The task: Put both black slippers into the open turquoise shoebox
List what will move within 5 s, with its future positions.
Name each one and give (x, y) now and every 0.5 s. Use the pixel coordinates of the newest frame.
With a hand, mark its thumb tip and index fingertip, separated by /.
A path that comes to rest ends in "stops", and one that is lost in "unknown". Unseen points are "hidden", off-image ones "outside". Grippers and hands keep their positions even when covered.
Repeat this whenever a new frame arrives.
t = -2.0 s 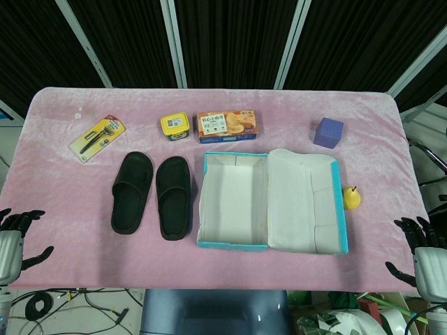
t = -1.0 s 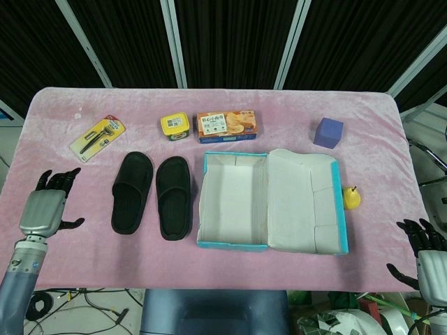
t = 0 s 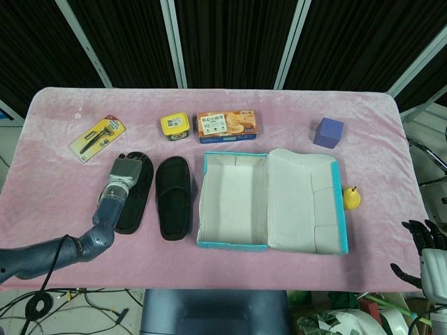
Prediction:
black slipper: (132, 193) (134, 194) (145, 195) (178, 195) (216, 194) (238, 195) (245, 200) (249, 197) (245, 195) (248, 198) (249, 200)
left robot hand: (133, 190)/(143, 158) (134, 185)/(142, 162) (143, 183)/(150, 159) (174, 183)/(182, 153) (211, 183)/(218, 152) (234, 183)/(240, 154) (242, 188)/(249, 161) (244, 186)/(251, 158) (246, 189)/(256, 155) (252, 198)/(261, 161) (253, 201)/(258, 159)
right robot hand: (391, 265)/(402, 223) (392, 266)/(404, 224) (393, 267)/(405, 226) (392, 268)/(405, 227) (394, 269)/(407, 227) (396, 270)/(410, 228) (397, 270)/(411, 229) stops

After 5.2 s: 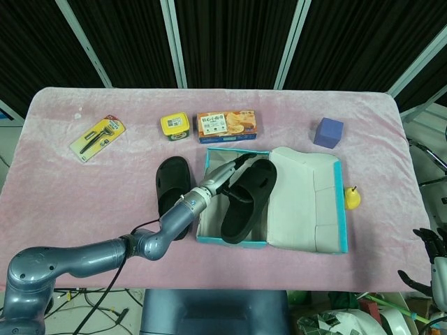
black slipper: (248, 200) (247, 200) (249, 201) (249, 201) (249, 201) (250, 197) (252, 190) stops
left robot hand: (251, 201)/(256, 156) (243, 195)/(251, 149) (236, 198)/(250, 155) (237, 222)/(255, 183) (241, 244)/(263, 205) (245, 233)/(265, 196) (247, 229)/(268, 192) (247, 234)/(270, 195) (230, 229)/(251, 186) (188, 208)/(202, 167) (177, 193)/(187, 156)

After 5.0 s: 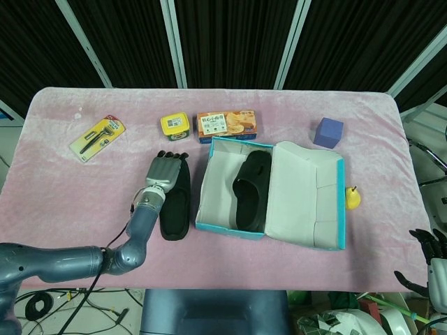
black slipper: (173, 198) (173, 198) (177, 203) (178, 195) (225, 189) (228, 172) (232, 173) (236, 183) (235, 191) stops
left robot hand: (177, 193)/(187, 156) (170, 193)/(172, 162) (174, 194)/(177, 168) (173, 185)/(175, 158) (219, 177)/(226, 147) (224, 164)/(227, 132) (227, 167)/(231, 134) (230, 176)/(237, 144) (227, 184)/(236, 152) (226, 185)/(231, 148) (230, 183)/(229, 142)

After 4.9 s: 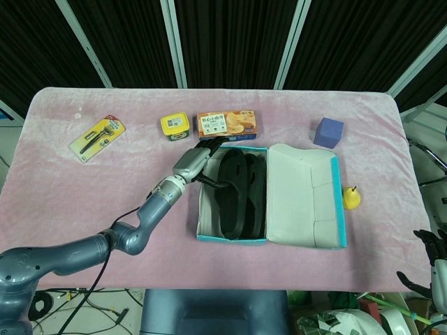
black slipper: (250, 197) (250, 197) (250, 197) (252, 198) (251, 198) (246, 198) (245, 198) (245, 198) (245, 198) (244, 198) (241, 196)
black slipper: (233, 193) (233, 193) (233, 195) (233, 195) (232, 199) (227, 197) (225, 195) (224, 195) (224, 195) (223, 194) (220, 193)
left robot hand: (229, 184)/(229, 140) (232, 177)/(228, 149) (244, 198)/(240, 163) (244, 201)/(241, 165) (240, 207)/(236, 172) (237, 208)/(231, 173) (248, 219)/(244, 182) (252, 254)/(252, 215) (250, 262)/(253, 222) (245, 261)/(248, 221) (241, 258)/(242, 220)

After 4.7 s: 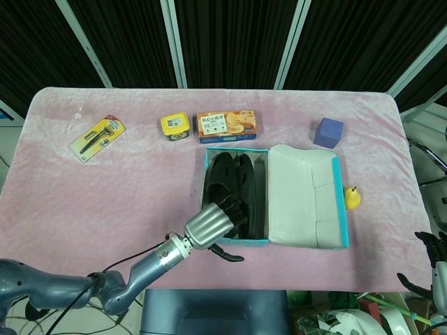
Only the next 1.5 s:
left robot hand: (244, 259)/(247, 221) (239, 257)/(240, 220) (192, 229)/(190, 189) (154, 206)/(150, 165)
right robot hand: (397, 274)/(415, 233) (397, 274)/(414, 233) (394, 269)/(411, 225) (392, 265)/(409, 218)

